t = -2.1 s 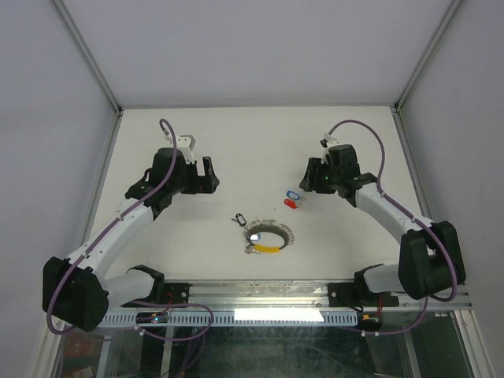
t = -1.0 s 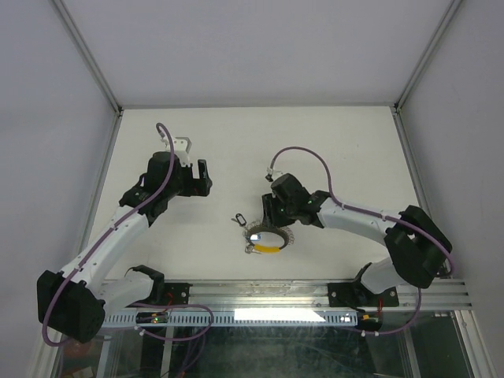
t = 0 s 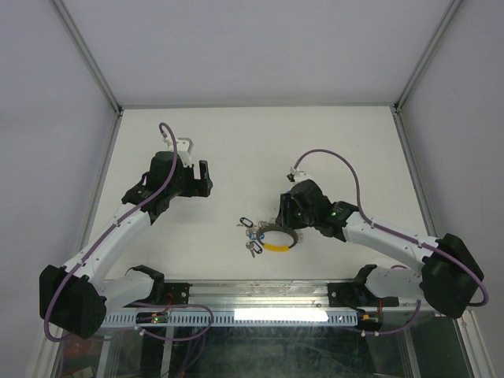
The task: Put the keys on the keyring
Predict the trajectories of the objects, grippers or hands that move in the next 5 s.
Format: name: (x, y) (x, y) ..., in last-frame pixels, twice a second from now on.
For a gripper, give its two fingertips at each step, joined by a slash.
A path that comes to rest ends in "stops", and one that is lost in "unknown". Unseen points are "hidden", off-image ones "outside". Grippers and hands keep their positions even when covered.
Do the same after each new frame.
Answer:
large keyring with yellow sleeve: (277, 237) (277, 237) (277, 237) (277, 237) (278, 238) (279, 238) (283, 230) (283, 215) (273, 214) stops
robot's left gripper: (186, 182)/(211, 184) (191, 184)/(215, 187) (199, 187)/(223, 191) (200, 178)/(223, 182) (200, 178)/(223, 182) (200, 178)/(222, 182) (200, 177)/(223, 182) (203, 162)/(225, 172) (232, 174)/(242, 191) (259, 193)/(263, 206) (272, 201)/(274, 210)
robot's right gripper: (277, 222)/(286, 220) (274, 237)/(281, 236) (283, 230)/(292, 231) (299, 240)/(307, 244) (297, 237)/(301, 240) (300, 239)/(300, 239) (304, 226)/(304, 226) (290, 199)/(290, 199) (280, 201)/(280, 201) (278, 200)/(278, 200) (275, 200)/(275, 200)

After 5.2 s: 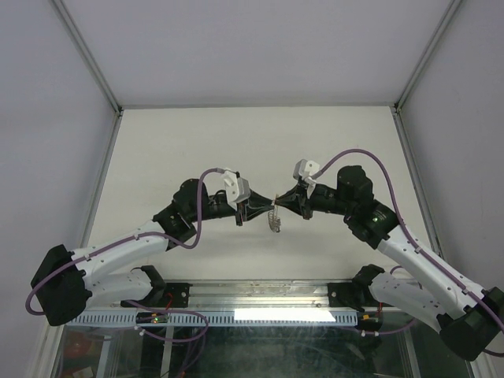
large keyring with yellow sleeve: (274, 216) (272, 216) (270, 218) (272, 216) (272, 219) (273, 224) (272, 222) (273, 228) (272, 231) stops
robot's left gripper: (274, 202)/(275, 206) (272, 199)/(272, 200) (264, 202)/(264, 203) (262, 211)/(263, 222) (265, 209)/(266, 214) (268, 208)/(269, 217) (272, 209)/(272, 213) (273, 211)/(273, 212) (270, 217)/(271, 218) (270, 222)/(270, 223) (270, 222)/(270, 223)
robot's right gripper: (275, 201)/(275, 201) (275, 201)/(275, 201) (275, 202)/(275, 202) (275, 202)/(275, 202) (275, 210)/(275, 210) (273, 212)/(273, 212) (271, 212)/(271, 212) (271, 210)/(271, 210) (274, 219)/(274, 211) (277, 231)/(277, 222) (274, 224)/(274, 219)

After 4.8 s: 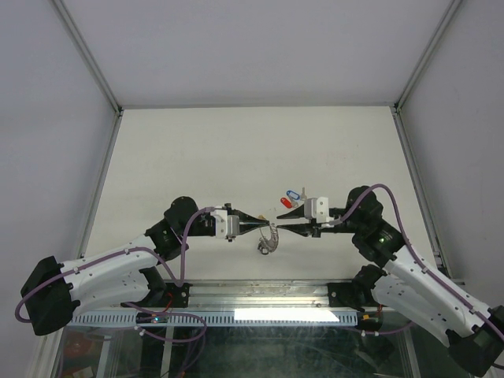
large keyring with yellow sleeve: (269, 234) (269, 233) (265, 232) (265, 236) (275, 230) (283, 228) (283, 230) (282, 230) (281, 229) (282, 228) (263, 241)
robot's left gripper: (270, 222)/(270, 223) (269, 222)/(269, 223) (269, 222)/(269, 223) (268, 219)/(268, 227) (267, 214)/(268, 225) (273, 214)/(275, 221) (282, 216)/(283, 223) (284, 217)/(285, 223) (284, 219)/(285, 223) (283, 220)/(283, 221) (265, 230)/(265, 231)
robot's right gripper: (276, 226)/(276, 219) (272, 225)/(272, 222) (269, 225)/(269, 222) (273, 224)/(273, 224) (283, 219)/(283, 219) (288, 217)/(288, 217) (287, 221)/(287, 221) (285, 222)/(285, 222) (284, 221)/(284, 221) (283, 221)/(284, 217) (281, 231)/(281, 221)

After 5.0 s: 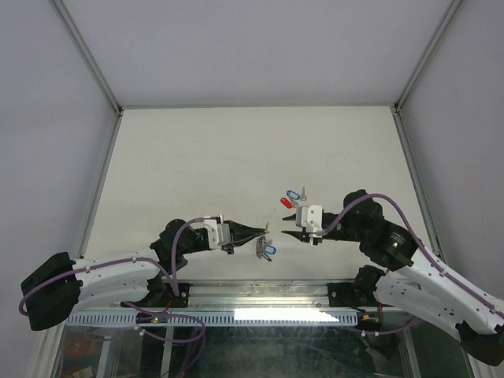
large keyring with yellow sleeve: (263, 241) (258, 240) (258, 238) (257, 239) (258, 240) (264, 238) (264, 232) (263, 230) (264, 236) stops
robot's left gripper: (265, 230)/(266, 231) (259, 228)/(259, 229) (258, 227)/(258, 229) (259, 228)/(259, 229) (258, 224)/(259, 233) (255, 222)/(258, 237) (255, 222)/(257, 232) (259, 220)/(260, 229) (259, 221)/(260, 227) (262, 223)/(263, 228) (264, 226)/(264, 227)
robot's right gripper: (281, 231)/(281, 221) (268, 238)/(267, 226) (261, 233)/(261, 224) (259, 233)/(259, 228) (259, 233)/(259, 233) (266, 228)/(266, 228) (268, 225)/(268, 225) (265, 225)/(265, 225) stops

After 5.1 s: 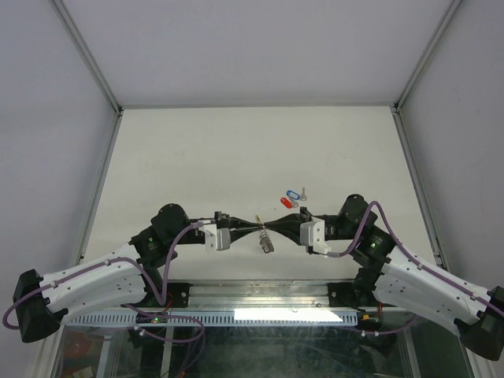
large keyring with yellow sleeve: (264, 235) (260, 228) (257, 227) (255, 225) (253, 223) (249, 221) (252, 224) stops
robot's left gripper: (264, 226)/(264, 227) (261, 217)/(261, 218) (257, 213)/(257, 214) (254, 220)/(254, 221) (249, 220)/(250, 221) (247, 210)/(247, 211) (247, 217)/(247, 218) (248, 218)/(248, 219) stops
robot's right gripper: (263, 227)/(263, 227) (269, 235)/(269, 231) (273, 226)/(275, 218) (278, 214)/(281, 209) (280, 214)/(284, 208) (270, 225)/(275, 216) (256, 226)/(259, 217) (253, 220)/(255, 211) (250, 220)/(251, 213) (248, 218)/(248, 216) (248, 217)/(248, 217)

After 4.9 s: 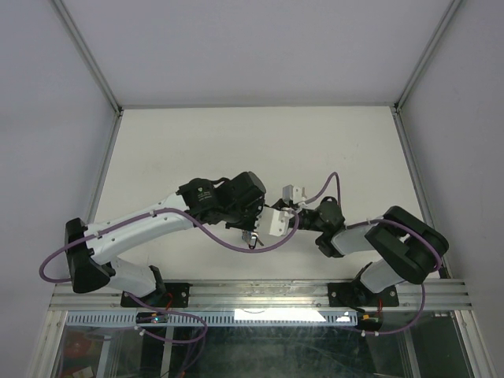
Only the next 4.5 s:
large keyring with yellow sleeve: (251, 225) (252, 227) (252, 228) (254, 235) (255, 242) stops
robot's left gripper: (249, 216)/(248, 221) (245, 213)/(248, 225) (243, 222)/(247, 231) (243, 226)/(246, 232) (248, 235)/(250, 241) (250, 235)/(251, 240) (253, 237)/(254, 242) stops
robot's right gripper: (248, 218)/(248, 218) (252, 218)/(252, 218) (254, 221)/(254, 221) (254, 228)/(254, 228) (257, 232)/(257, 232) (257, 238)/(257, 238) stops

